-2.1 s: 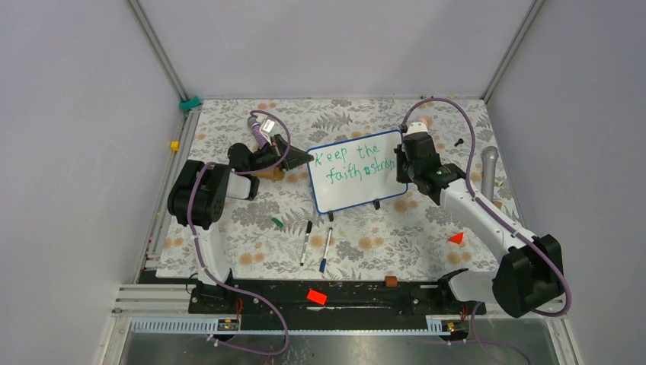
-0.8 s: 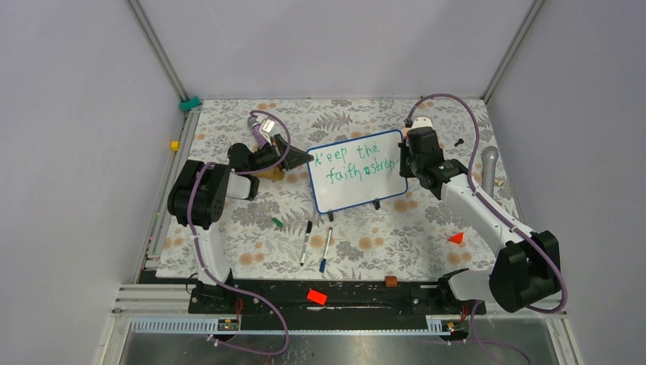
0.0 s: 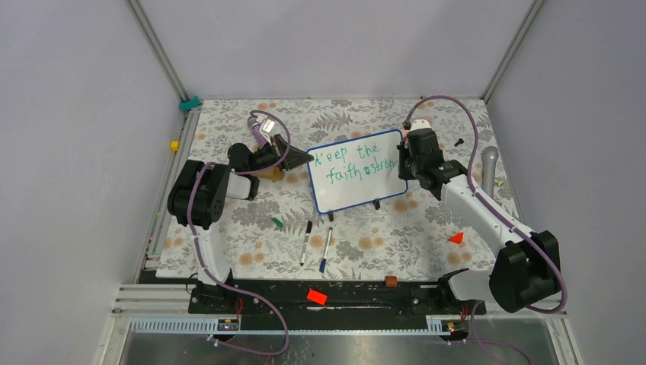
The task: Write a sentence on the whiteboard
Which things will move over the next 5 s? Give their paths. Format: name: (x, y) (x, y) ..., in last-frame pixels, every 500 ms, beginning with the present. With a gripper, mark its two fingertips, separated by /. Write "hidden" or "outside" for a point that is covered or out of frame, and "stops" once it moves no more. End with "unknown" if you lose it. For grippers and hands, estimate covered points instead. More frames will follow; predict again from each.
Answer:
green-ink marker: hidden hidden hidden hidden (412, 174) (415, 177) (419, 181) (419, 184) (416, 190) stops
robot's left gripper: (313, 156)/(313, 157) (313, 156)/(313, 157) (313, 156)/(313, 157) (313, 156)/(313, 157) (313, 156)/(313, 157) (311, 159)/(314, 167) (303, 157)/(309, 169) (282, 159)/(290, 168) (259, 180)/(280, 187) (228, 210)/(249, 196) (253, 218)/(260, 210)
robot's right gripper: (401, 168)/(403, 168) (404, 167)/(406, 167) (404, 165)/(406, 165) (405, 175)/(407, 175) (401, 176)/(402, 176) (406, 169)/(408, 169) (409, 175)/(411, 175) (409, 178)/(410, 178) (405, 185)/(407, 184) (406, 186)/(408, 186) (410, 188)/(412, 188)

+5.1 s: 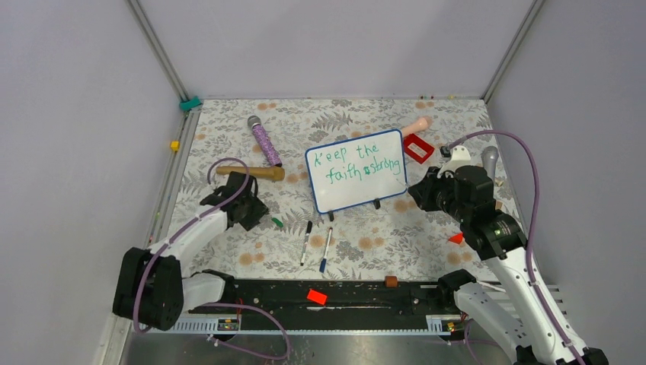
green-ink marker: (419, 194) (407, 194) (392, 195) (372, 198) (369, 198) (370, 198) (347, 217) (336, 223) (327, 227) (358, 212) (364, 222)
green marker cap: (277, 222) (273, 227) (269, 233) (270, 233) (273, 231) (277, 229) (278, 217) (280, 212) (283, 209) (295, 205) hidden
robot's left gripper: (259, 221)/(266, 213) (268, 223)/(275, 216) (271, 218)/(271, 218) (253, 219)/(268, 202) (254, 234)/(268, 222) (273, 227)/(273, 226) (272, 214)/(273, 214) (280, 207)/(281, 206) (281, 205)/(281, 204) (296, 199)/(297, 200) (288, 199)/(289, 200)
robot's right gripper: (410, 188)/(412, 188) (410, 189)/(412, 188) (396, 190)/(398, 190) (362, 198)/(363, 198) (365, 196)/(366, 195) (369, 195)/(371, 194) (341, 215)/(343, 214) (316, 223)/(317, 221) (317, 223)/(318, 222) (349, 208)/(350, 207) (356, 220)/(357, 220)

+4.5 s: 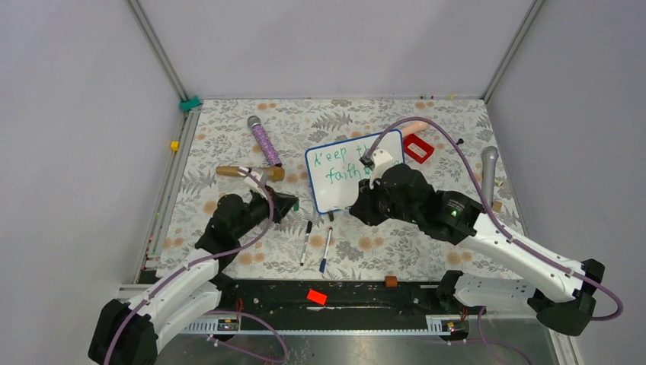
green-ink marker: (360, 211) (364, 223) (370, 229) (373, 228) (374, 228) (375, 228) (380, 229) (385, 230) (389, 231) (380, 228) (364, 224)
green marker cap: (296, 205) hidden hidden hidden hidden hidden hidden hidden hidden hidden (313, 231)
black-capped marker: (306, 243) (306, 243) (311, 243) (326, 245) stops
robot's left gripper: (296, 197)/(297, 197) (288, 198)/(290, 199) (305, 209)/(306, 210) (308, 220)/(310, 221) (304, 216)/(312, 220) (297, 217)/(312, 222) (285, 223)/(300, 228) (291, 226)/(303, 230) (303, 224)/(304, 224) (306, 220)/(307, 221) (314, 229)/(314, 230)
robot's right gripper: (351, 210)/(353, 209) (355, 221)/(357, 220) (360, 227)/(362, 226) (364, 225)/(366, 224) (364, 225)/(366, 224) (366, 226)/(368, 225) (374, 226)/(376, 225) (379, 227)/(380, 226) (379, 227)/(381, 226) (368, 226)/(370, 225) (353, 222)/(355, 221)

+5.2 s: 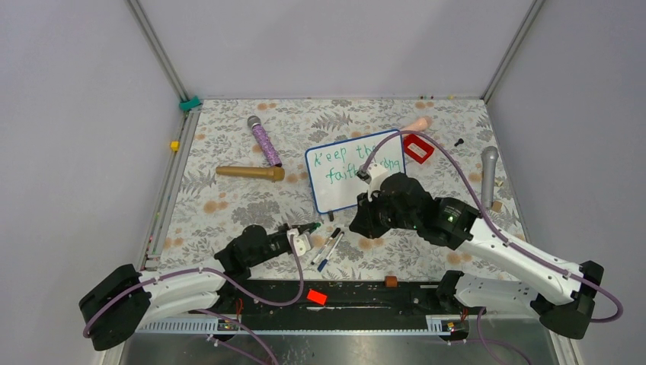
green-ink marker: (360, 227) (350, 225) (346, 224) (345, 224) (339, 224) (327, 229) (328, 229) (348, 227) (370, 227) (375, 230) (376, 230)
green marker cap: (315, 226) (317, 223) (317, 224) (317, 224) (315, 226) (307, 233) (310, 232) (331, 228) (354, 223) (360, 221) (360, 221)
robot's left gripper: (315, 225)/(316, 226) (317, 224)/(317, 225) (317, 224)/(317, 225) (317, 224)/(318, 225) (317, 225)/(318, 226) (308, 232)/(308, 233) (310, 235)/(311, 236) (313, 202)/(328, 231) (284, 193)/(311, 204) (265, 195)/(293, 198) (240, 193)/(270, 196)
robot's right gripper: (351, 226)/(352, 225) (337, 225)/(339, 224) (337, 225)/(339, 224) (337, 224)/(339, 223) (331, 224)/(332, 223) (316, 230)/(317, 229) (316, 233)/(318, 232) (346, 221)/(347, 220) (357, 217)/(372, 219) (386, 200)/(412, 203) (414, 199)/(439, 199)

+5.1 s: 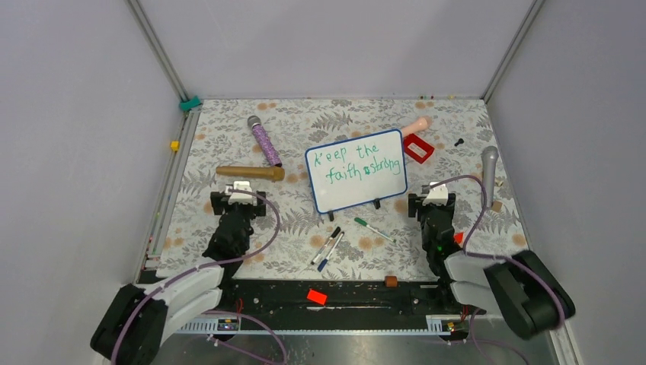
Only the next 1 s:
robot's left gripper: (227, 191)/(257, 191) (216, 177)/(245, 173) (219, 173)/(247, 169)
robot's right gripper: (417, 195)/(441, 195) (428, 170)/(454, 175) (427, 172)/(455, 177)

